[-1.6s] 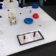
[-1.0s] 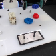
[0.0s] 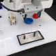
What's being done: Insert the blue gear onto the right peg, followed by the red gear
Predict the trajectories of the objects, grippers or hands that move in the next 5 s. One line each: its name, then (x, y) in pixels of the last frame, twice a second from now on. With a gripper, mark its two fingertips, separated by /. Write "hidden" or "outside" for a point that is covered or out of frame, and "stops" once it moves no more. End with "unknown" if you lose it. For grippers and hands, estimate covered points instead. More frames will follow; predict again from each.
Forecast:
blue gear: (29, 21) (29, 21) (29, 21) (29, 21) (31, 20) (33, 18) (35, 18) (37, 21) (37, 26) (36, 31) (35, 32)
robot gripper: (26, 20)/(38, 17) (25, 22)/(38, 20) (25, 24)/(37, 21) (24, 23)/(36, 21) (26, 22)/(35, 21) (28, 20)/(38, 18) (30, 20)/(40, 18) (32, 23)/(43, 21) (31, 29)/(43, 26) (30, 34)/(42, 32) (30, 35)/(41, 32)

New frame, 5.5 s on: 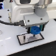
blue gear: (35, 30) (35, 31) (35, 31) (35, 31) (35, 31) (35, 31) (35, 31) (35, 30) (35, 29) (35, 31) (35, 31)
robot gripper: (30, 33)/(41, 31) (30, 34)/(41, 32) (30, 34)/(41, 32) (30, 34)/(41, 32) (30, 34)/(41, 32) (29, 34)/(41, 32) (29, 34)/(41, 32) (30, 33)/(41, 30) (30, 32)/(41, 30) (29, 34)/(41, 31) (30, 34)/(41, 32)

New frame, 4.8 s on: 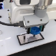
blue gear: (35, 31) (35, 32) (35, 32) (35, 32) (35, 31) (35, 31) (35, 31) (35, 31) (36, 32) (36, 32) (36, 32)
robot gripper: (30, 34)/(41, 31) (30, 35)/(41, 32) (30, 35)/(41, 33) (30, 35)/(41, 33) (30, 34)/(41, 32) (30, 34)/(41, 32) (30, 34)/(41, 32) (30, 34)/(41, 32) (30, 35)/(42, 32) (31, 35)/(42, 33) (31, 35)/(42, 32)

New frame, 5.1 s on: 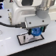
blue gear: (36, 31) (36, 31) (35, 33) (35, 35) (35, 36) (34, 36) stops
robot gripper: (31, 34)/(42, 32) (30, 34)/(42, 31) (30, 36)/(41, 34) (30, 38)/(41, 35) (30, 38)/(41, 36) (29, 33)/(44, 30) (29, 27)/(44, 24) (28, 20)/(42, 18) (30, 16)/(42, 14) (31, 16)/(42, 14) (31, 17)/(42, 15)

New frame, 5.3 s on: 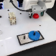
red gear: (36, 16) (36, 16) (36, 16) (38, 13) (40, 10) (41, 9) (44, 10) (46, 13) (45, 19) (45, 25) (41, 28)
robot gripper: (31, 18)/(42, 16) (31, 18)/(41, 16) (33, 18)/(40, 16) (36, 14)/(41, 13) (37, 12)/(43, 11) (38, 11)/(45, 10) (40, 12)/(48, 11) (42, 16)/(50, 14) (41, 22)/(49, 20) (40, 28)/(49, 26) (36, 31)/(45, 29)

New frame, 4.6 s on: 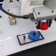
red gear: (44, 26) (40, 28) (37, 31) (37, 31) (38, 30) (37, 31) (36, 31) (37, 31) (36, 32) (35, 32) (35, 33)
robot gripper: (39, 29)/(48, 27) (36, 31)/(45, 29) (33, 33)/(42, 31) (33, 34)/(42, 32) (34, 33)/(42, 31) (32, 34)/(41, 32) (32, 34)/(41, 32) (33, 33)/(41, 32) (31, 34)/(40, 32) (31, 35)/(40, 33) (31, 35)/(40, 34)

